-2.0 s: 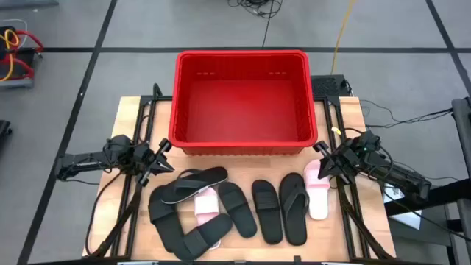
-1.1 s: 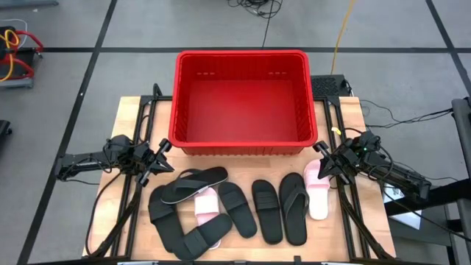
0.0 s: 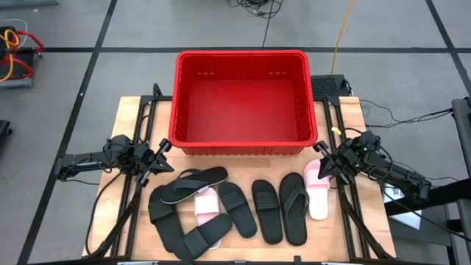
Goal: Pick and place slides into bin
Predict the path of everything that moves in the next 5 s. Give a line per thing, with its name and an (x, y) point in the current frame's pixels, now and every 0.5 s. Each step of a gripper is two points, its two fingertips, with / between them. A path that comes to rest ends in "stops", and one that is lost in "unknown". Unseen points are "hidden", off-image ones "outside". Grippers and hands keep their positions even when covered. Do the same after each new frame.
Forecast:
robot's left gripper: (173, 171)/(173, 172) (173, 172)/(173, 172) (174, 171)/(173, 172) (174, 169)/(174, 170) (164, 162)/(164, 162) (162, 152)/(161, 153) (174, 149)/(174, 150) (171, 151)/(170, 151) (171, 148)/(171, 149) (172, 145)/(172, 146) (162, 157)/(162, 157)
robot's right gripper: (317, 178)/(317, 178) (317, 177)/(317, 177) (316, 177)/(316, 177) (308, 160)/(308, 160) (317, 152)/(317, 152) (325, 140)/(325, 140) (304, 133)/(304, 133) (300, 133)/(300, 133) (270, 127)/(270, 127) (271, 140)/(271, 140) (271, 146)/(271, 146)

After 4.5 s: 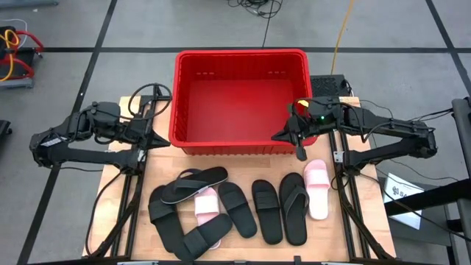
robot's left gripper: (172, 145)/(172, 146) (162, 157)/(162, 157) (163, 169)/(163, 169) (165, 175)/(165, 176) (169, 177)/(168, 183) (180, 181)/(178, 188) (186, 179)/(185, 186) (185, 178)/(183, 184) (185, 186)/(183, 191) (183, 189)/(181, 194) (183, 193)/(182, 193)

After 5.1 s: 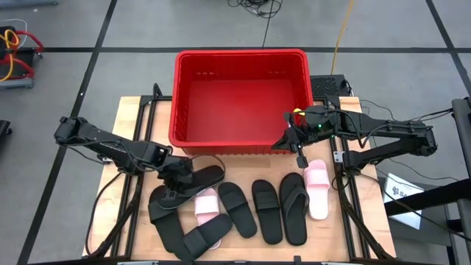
black flip-flop: (191, 186) (193, 183) (194, 180) (198, 159) (199, 120) (196, 103) (196, 95) (199, 100) (202, 105) (202, 108) (204, 111)
robot's left gripper: (183, 193)/(183, 194) (190, 193)/(190, 193) (190, 183)/(190, 183) (191, 169)/(191, 169) (196, 130)/(196, 130) (199, 104)/(199, 104) (205, 104)/(205, 104) (206, 107)/(206, 107) (207, 111)/(207, 111) stops

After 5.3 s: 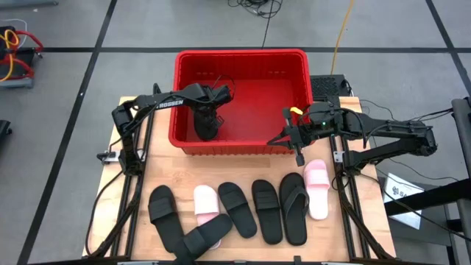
robot's left gripper: (205, 111)/(208, 115) (199, 109)/(202, 113) (190, 133)/(193, 138) (193, 143)/(196, 148) stops
robot's right gripper: (267, 143)/(267, 143) (267, 143)/(267, 143) (272, 144)/(272, 144) (298, 169)/(298, 169) (311, 190)/(311, 190) (307, 193)/(306, 189) (303, 200)/(303, 192) (302, 195)/(303, 188) (302, 186)/(302, 184) (297, 188)/(297, 187) (294, 187)/(294, 187)

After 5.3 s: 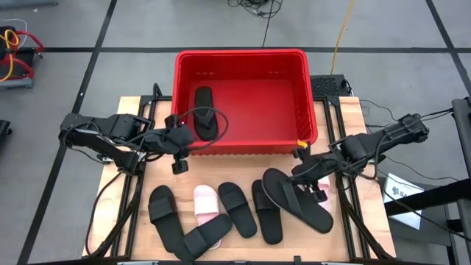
black flip-flop: (297, 200) (277, 172) (271, 162) (270, 158) (269, 153) (272, 154) (272, 150) (260, 127) (244, 101) (228, 74) (223, 84)
robot's left gripper: (197, 141)/(198, 148) (216, 135)/(215, 142) (234, 138)/(232, 144) (238, 137)/(236, 142) (241, 137)/(239, 141) (243, 137)/(242, 139) (241, 135)/(241, 136) (236, 124)/(235, 124) (222, 106)/(222, 107) (207, 91)/(207, 91) (208, 99)/(208, 99)
robot's right gripper: (290, 183)/(290, 183) (274, 153)/(274, 153) (267, 141)/(267, 141) (267, 140)/(267, 140) (267, 140)/(267, 140) (266, 139)/(266, 139) (267, 133)/(267, 129) (270, 131)/(271, 118) (283, 115)/(286, 103) (285, 113)/(289, 101) (280, 112)/(284, 100)

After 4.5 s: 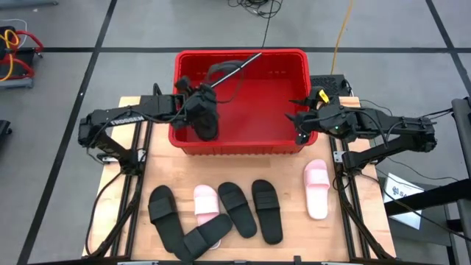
black flip-flop: (228, 74) (223, 84) (217, 94) (214, 100) (213, 103) (215, 106) (220, 109) (224, 112) stops
robot's left gripper: (207, 91)/(207, 91) (208, 99)/(208, 99) (207, 110)/(207, 110) (210, 118)/(210, 118) (209, 120)/(210, 120) (211, 123)/(213, 123) (210, 125)/(216, 127) (211, 128)/(219, 130) (207, 105)/(214, 106) (208, 103)/(215, 104) (210, 101)/(216, 106)

